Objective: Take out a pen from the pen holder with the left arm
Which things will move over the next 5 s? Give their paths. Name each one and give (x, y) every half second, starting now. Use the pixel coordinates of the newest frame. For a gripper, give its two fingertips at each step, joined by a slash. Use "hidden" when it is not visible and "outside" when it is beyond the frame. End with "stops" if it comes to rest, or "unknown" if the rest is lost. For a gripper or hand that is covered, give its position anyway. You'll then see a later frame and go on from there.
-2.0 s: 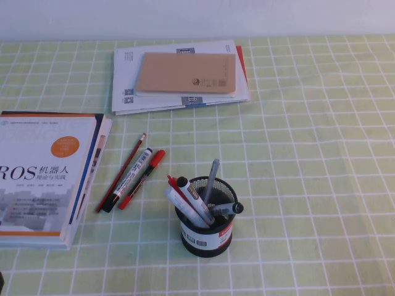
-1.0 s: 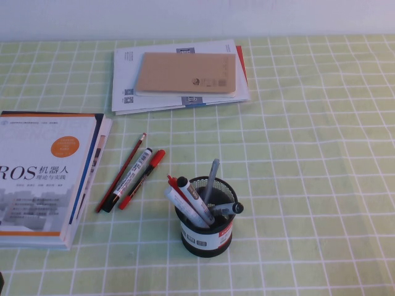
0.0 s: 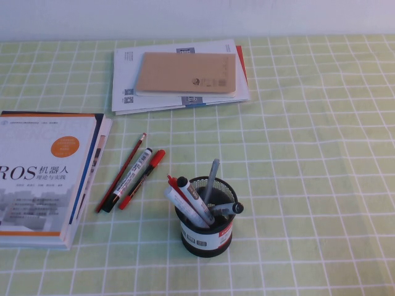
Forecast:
robot's left gripper: outside (36, 199)/(36, 199) (116, 176)/(116, 176) (126, 187)/(126, 187) (151, 198)/(152, 198) (159, 204)/(184, 209) (153, 195)/(178, 195) (159, 193)/(183, 193) (167, 192)/(185, 192) (173, 190)/(180, 190) (177, 189)/(182, 189)

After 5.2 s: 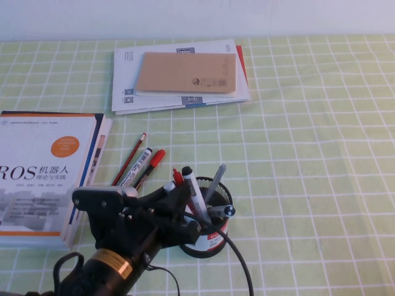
white pen: (189, 212) (188, 213) (188, 214) (174, 201) (148, 173) (117, 145) (116, 149) (116, 179) (85, 183) (118, 163) (146, 169)
robot's left gripper: (176, 190)/(184, 190) (174, 190)/(185, 190) (174, 191)/(180, 192) (163, 169)/(169, 170) (144, 145)/(150, 147) (71, 92)/(81, 94) (127, 115)/(135, 119) (125, 144)/(131, 146) (79, 135)/(86, 136) (136, 124)/(142, 126) (163, 139)/(168, 140)

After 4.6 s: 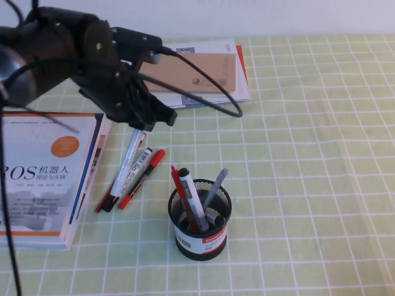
white pen: (128, 159) (151, 172) (156, 179) (154, 176) stops
robot's left gripper: (146, 122)/(151, 124) (167, 145)/(171, 146) (173, 154)/(177, 156) (169, 147)/(178, 151) (151, 112)/(165, 118) (106, 130)/(106, 130) (65, 179)/(65, 179) (35, 165)/(35, 165) outside outside outside

